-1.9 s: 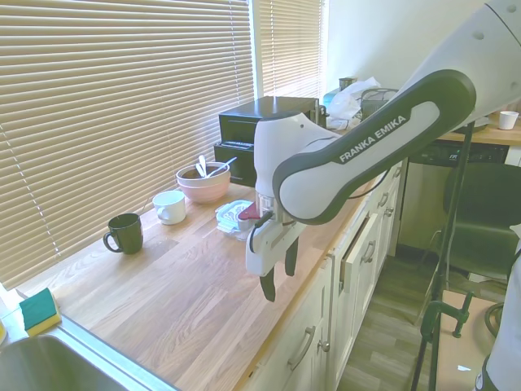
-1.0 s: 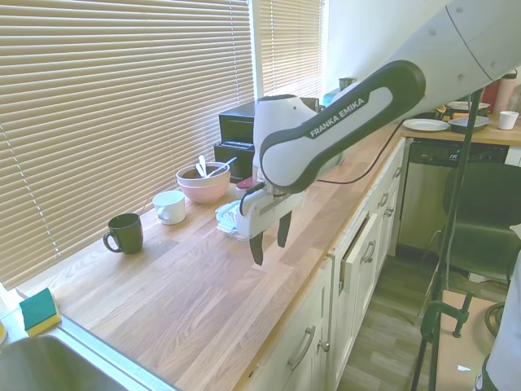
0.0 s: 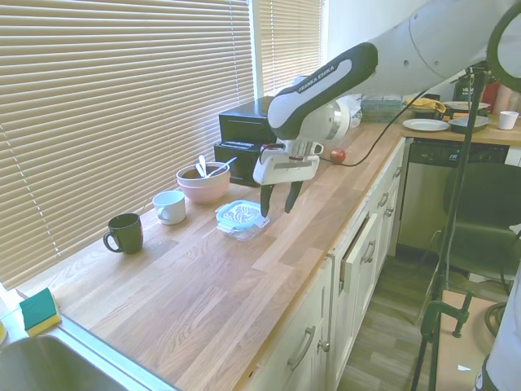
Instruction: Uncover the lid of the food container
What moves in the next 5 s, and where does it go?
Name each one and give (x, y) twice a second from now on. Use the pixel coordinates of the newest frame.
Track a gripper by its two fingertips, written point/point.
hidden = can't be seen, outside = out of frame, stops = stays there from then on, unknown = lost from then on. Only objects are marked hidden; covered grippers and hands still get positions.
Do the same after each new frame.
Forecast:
gripper: (285, 210)/(264, 215) (285, 204)/(265, 202) (287, 204)/(269, 197) (275, 206)/(259, 196) (263, 207)/(248, 195) (260, 205)/(245, 193) (254, 210)/(239, 198) (257, 211)/(242, 199) (260, 214)/(246, 201) (263, 213)/(249, 201) (259, 211)/(251, 204)

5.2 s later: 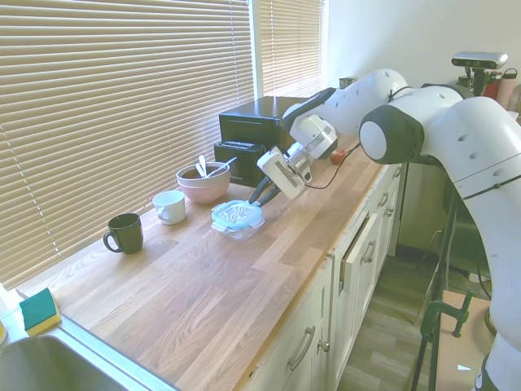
clear lid with blue rim: (237, 214) (235, 213) (233, 207) (229, 201) (224, 202) (216, 206) (209, 232) (213, 254) (217, 277) (217, 284) (218, 283)
gripper: (257, 208)/(251, 203) (253, 202)/(253, 202) (249, 189)/(249, 189) (238, 172)/(238, 172) (226, 176)/(226, 176) (219, 177)/(219, 177) (202, 203)/(202, 203) (199, 246)/(199, 246) (210, 289)/(210, 289) (208, 299)/(208, 299) (209, 297)/(207, 301)

